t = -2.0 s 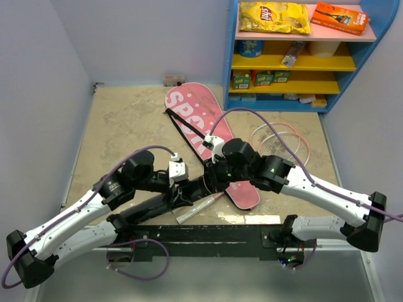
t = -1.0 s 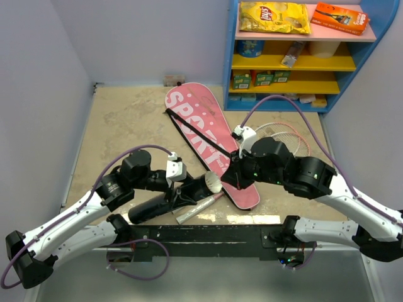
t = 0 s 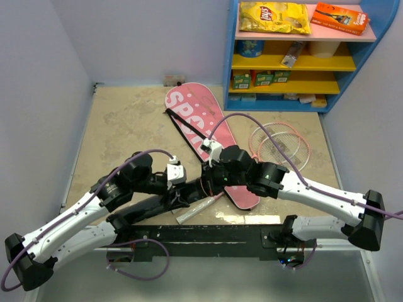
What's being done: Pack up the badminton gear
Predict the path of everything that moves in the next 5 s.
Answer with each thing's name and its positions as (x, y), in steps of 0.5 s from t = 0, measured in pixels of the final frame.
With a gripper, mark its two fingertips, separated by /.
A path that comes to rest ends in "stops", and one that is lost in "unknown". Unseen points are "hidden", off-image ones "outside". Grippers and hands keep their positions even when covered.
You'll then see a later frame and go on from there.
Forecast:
black shuttlecock tube: (162, 204) (166, 202) (173, 199) (173, 197) (172, 195) (171, 194) (171, 194) (171, 194) (171, 194) (171, 194) (172, 197)
white shuttlecock: hidden hidden (211, 182) (210, 178) (209, 172) (208, 170) (208, 170) (208, 170) (208, 170) (209, 171) (211, 177)
clear round tube lid: (285, 160) hidden hidden (285, 160) (285, 160) (285, 160) (285, 160) (285, 159) (283, 155) (277, 144) (255, 150)
robot's left gripper: (189, 187)/(191, 205) (192, 187)/(193, 205) (196, 183)/(196, 202) (195, 180)/(197, 199) (193, 175)/(197, 193) (192, 174)/(196, 192) (192, 174)/(196, 192) (192, 174)/(196, 191) (192, 174)/(196, 191) (193, 175)/(197, 192) (196, 180)/(198, 198)
robot's right gripper: (194, 192)/(194, 192) (198, 189)/(204, 186) (220, 158)/(233, 154) (262, 135)/(273, 137) (278, 143)/(286, 147) (278, 151)/(283, 153) (280, 152)/(284, 154) (280, 153)/(281, 153) (281, 152)/(281, 152) (280, 138)/(280, 138) (245, 148)/(245, 148)

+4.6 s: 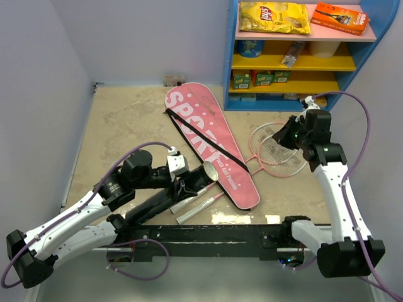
black shuttlecock tube: (171, 194) (173, 198) (174, 200) (174, 201) (174, 201) (173, 201) (172, 201) stops
white shuttlecock: (210, 172) (211, 178) (212, 184) (212, 184) (212, 184) hidden hidden hidden hidden hidden hidden
clear round tube lid: (275, 140) (248, 154) (224, 171) (215, 183) (213, 184) (212, 185) (211, 185) stops
robot's left gripper: (193, 176)/(197, 193) (196, 182)/(198, 200) (198, 187)/(197, 205) (198, 187)/(197, 206) (198, 187)/(197, 206) (197, 187)/(196, 206) (196, 188)/(195, 206) stops
robot's right gripper: (274, 136)/(274, 136) (237, 154)/(237, 154) (223, 173)/(223, 173) (209, 187)/(209, 187) (209, 186)/(209, 186) (209, 191)/(209, 191) (206, 190)/(206, 190) (207, 189)/(207, 189) (207, 190)/(207, 190) (206, 195)/(207, 190) (201, 186)/(204, 182)

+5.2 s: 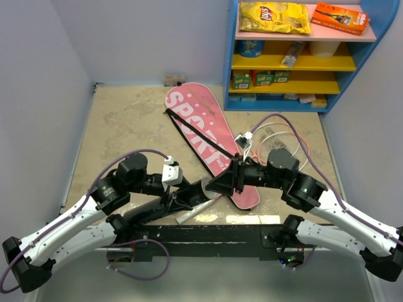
black shuttlecock tube: (170, 203) (169, 203) (169, 198) (169, 194) (152, 158) (130, 134) (123, 134) (121, 138) (114, 139) stops
clear round tube lid: (209, 188) (208, 187) (208, 179) (208, 170) hidden hidden hidden hidden hidden hidden (119, 104)
robot's left gripper: (194, 189)/(193, 207) (193, 188)/(193, 207) (192, 187)/(193, 205) (191, 174)/(195, 191) (175, 130)/(189, 142) (128, 101)/(144, 105) (112, 108)/(127, 112) (109, 119)/(124, 122) (108, 96)/(130, 99) (163, 108)/(185, 118) (160, 143)/(180, 154)
robot's right gripper: (205, 187)/(208, 183) (210, 191)/(210, 190) (203, 191)/(203, 191) (217, 175)/(217, 175) (251, 159)/(251, 159) (240, 177)/(240, 177) (223, 183)/(223, 183) (215, 185)/(215, 185) (216, 184)/(216, 184) (216, 162)/(228, 160) (206, 166)/(218, 161)

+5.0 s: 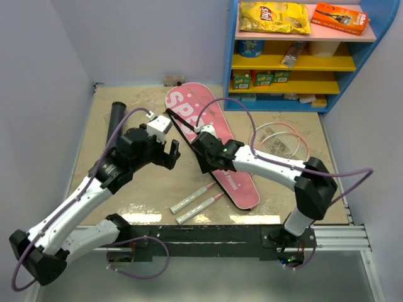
pink racket bag: (210, 142) (210, 142) (212, 141) (214, 140) (211, 135) (204, 126) (201, 137) (188, 131) (195, 130) (198, 129) (182, 125)
small grey box: (174, 81) (174, 81) (174, 81) (174, 81) (171, 82) (164, 84) stops
robot's left gripper: (160, 143)/(180, 154) (157, 153)/(176, 166) (158, 155)/(177, 167) (158, 154)/(176, 167) (149, 150)/(169, 162) (139, 148)/(161, 158) stops
robot's right gripper: (206, 166)/(218, 161) (201, 168)/(212, 162) (207, 168)/(217, 161) (218, 166)/(219, 166) (205, 151)/(206, 151) (203, 121)/(203, 121) (204, 147)/(204, 147) (184, 118)/(184, 118) (195, 134)/(195, 134) (208, 139)/(208, 139) (183, 126)/(183, 131)

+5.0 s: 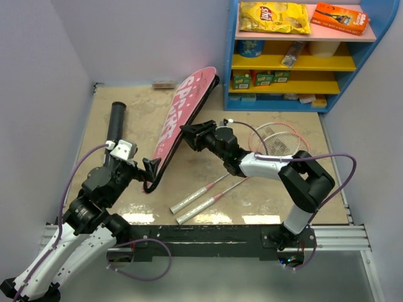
pink racket bag: (181, 125) (193, 144) (195, 147) (195, 147) (187, 146) (181, 145) (181, 145) (181, 145) (179, 144) (182, 145) (186, 147)
robot's left gripper: (138, 148)/(160, 158) (141, 149)/(163, 158) (146, 143)/(168, 152) (149, 149)/(170, 158) (148, 149)/(169, 158) (153, 154)/(173, 163) (165, 161)/(184, 173) (168, 169)/(185, 180) (177, 173)/(181, 176) (183, 173)/(183, 173) (188, 169)/(188, 169)
robot's right gripper: (182, 126)/(182, 133) (202, 126)/(210, 135) (213, 149)/(225, 151) (223, 165)/(223, 165) (194, 173)/(194, 173) (197, 163)/(203, 163) (216, 162)/(225, 162) (221, 166)/(230, 166) (223, 170)/(232, 170) (223, 172)/(232, 172) (211, 172)/(222, 172)

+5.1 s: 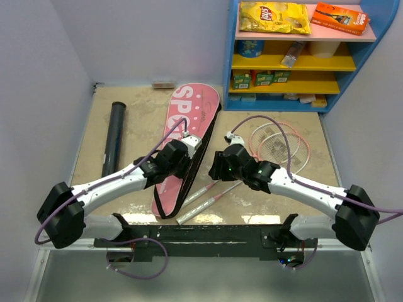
pink racket bag: (186, 147) (183, 147) (180, 148) (179, 149) (178, 150) (178, 149) (178, 149) (178, 150) (179, 152) (182, 153) (183, 152)
pink badminton racket: (246, 178) (246, 178) (245, 177) (243, 176) (239, 179) (230, 195) (217, 210) (203, 195) (196, 164) (192, 158) (193, 158)
robot's left gripper: (188, 169)/(188, 169) (181, 164)/(181, 164) (176, 160)/(176, 160) (172, 160)/(172, 160) (171, 162)/(171, 162) (170, 161)/(170, 161) (171, 160)/(171, 160) (173, 164)/(173, 164) (176, 168)/(176, 168) (181, 169)/(181, 169) (182, 168)/(182, 168)
robot's right gripper: (210, 173)/(220, 173) (223, 168)/(237, 170) (232, 174)/(245, 179) (234, 183)/(239, 185) (238, 183)/(238, 183) (237, 194)/(238, 194) (218, 206)/(218, 206) (199, 197)/(200, 197) (195, 159)/(196, 159) (190, 154)/(193, 155) (200, 162)/(213, 162)

